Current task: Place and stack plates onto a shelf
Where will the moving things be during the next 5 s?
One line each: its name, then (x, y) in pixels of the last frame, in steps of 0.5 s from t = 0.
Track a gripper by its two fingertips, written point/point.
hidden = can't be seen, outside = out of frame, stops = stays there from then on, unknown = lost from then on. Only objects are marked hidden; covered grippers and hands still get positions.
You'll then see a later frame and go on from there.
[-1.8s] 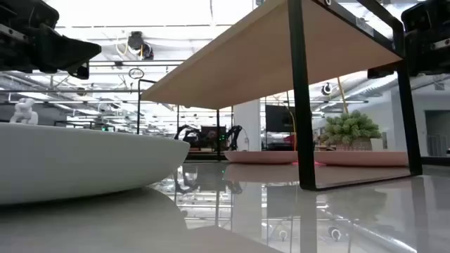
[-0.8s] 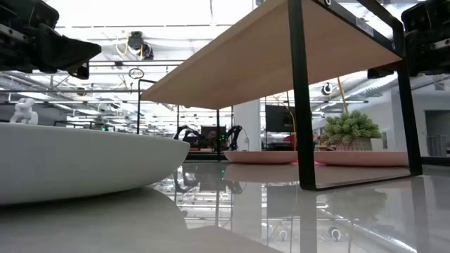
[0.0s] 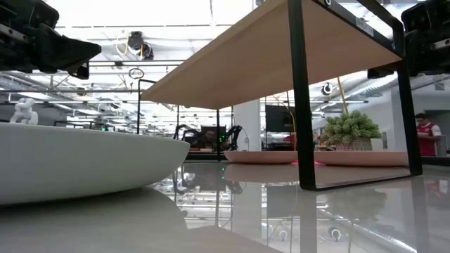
robot's left gripper: (99, 48)/(98, 48) (99, 48)/(98, 48) (99, 48)/(98, 48) (99, 48)/(98, 48) (99, 48)/(98, 48) (99, 48)/(98, 48) (99, 48)/(98, 48) (97, 2)/(96, 2) outside outside (151, 2)/(151, 1)
robot's right gripper: (356, 73)/(356, 73) (356, 73)/(356, 73) (356, 73)/(356, 73) (355, 53)/(355, 53) (345, 1)/(345, 1) outside outside (324, 15)/(324, 15) (330, 44)/(330, 44) (335, 62)/(335, 62) (346, 74)/(346, 74)

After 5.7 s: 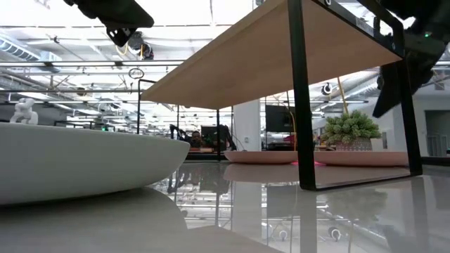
pale pink plate: (362, 158) (362, 158) (362, 158) (362, 158) (364, 158) (375, 158) (368, 136) (350, 111) (330, 84) (319, 71) hidden
robot's left gripper: (153, 22)/(152, 21) (158, 13)/(158, 12) stops
robot's right gripper: (374, 122)/(374, 122) (378, 138)/(374, 138) (385, 153)/(377, 150) (390, 165)/(382, 159) (385, 163)/(384, 162) (383, 160)/(383, 160) (374, 134)/(374, 134) (356, 111)/(356, 111) (332, 82)/(332, 82) (325, 66)/(325, 66) (299, 48)/(299, 48)

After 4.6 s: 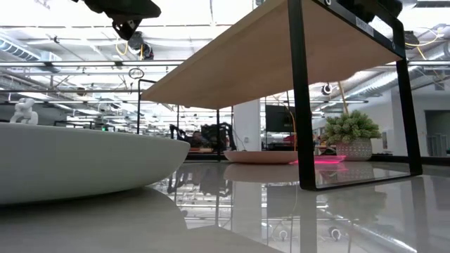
pale pink plate: (317, 70) hidden (235, 44) (211, 58) (201, 62) (194, 68) (193, 74) stops
robot's left gripper: (159, 12)/(159, 11) (159, 12)/(159, 11) (159, 12)/(159, 11) (159, 11)/(159, 10) (160, 11)/(159, 10) (161, 6)/(161, 5) (161, 7)/(161, 6) outside outside outside outside
robot's right gripper: (323, 61)/(323, 61) (291, 50)/(291, 50) (258, 53)/(258, 53) (239, 72)/(239, 72) (235, 72)/(235, 72) (227, 70)/(225, 69) (228, 71)/(225, 70) (269, 2)/(265, 5) outside outside outside

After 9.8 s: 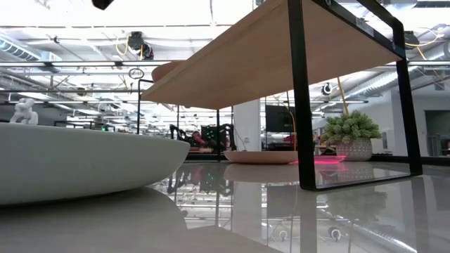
translucent magenta plate: hidden hidden (250, 4) (255, 11) (254, 14) (257, 33) (258, 27) (259, 30) (259, 30) (262, 32) (267, 37)
robot's left gripper: outside outside (216, 1)/(216, 1) (222, 11)/(222, 11) (220, 20)/(220, 19) (223, 24)/(224, 20) (229, 18)/(231, 14) outside outside (224, 20)/(226, 17) (222, 13)/(224, 11)

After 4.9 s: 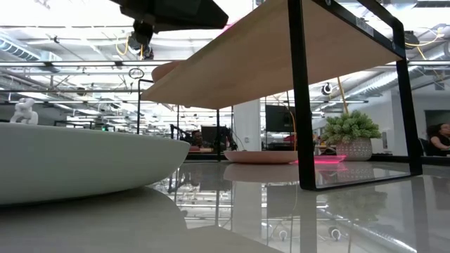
pale pink plate: (262, 157) (262, 157) (262, 157) (262, 157) (262, 157) (262, 157) (262, 157) (262, 157) (265, 157) (267, 151) (276, 146)
robot's left gripper: (225, 19)/(227, 17) outside outside outside outside outside outside outside (177, 3)/outside stops
robot's right gripper: outside outside outside (333, 7)/(332, 7) (319, 59)/(318, 58) (310, 87)/(308, 85) (310, 124)/(305, 120) (309, 144)/(302, 138) (305, 162)/(298, 156) (299, 160)/(298, 159) (296, 152)/(296, 151)

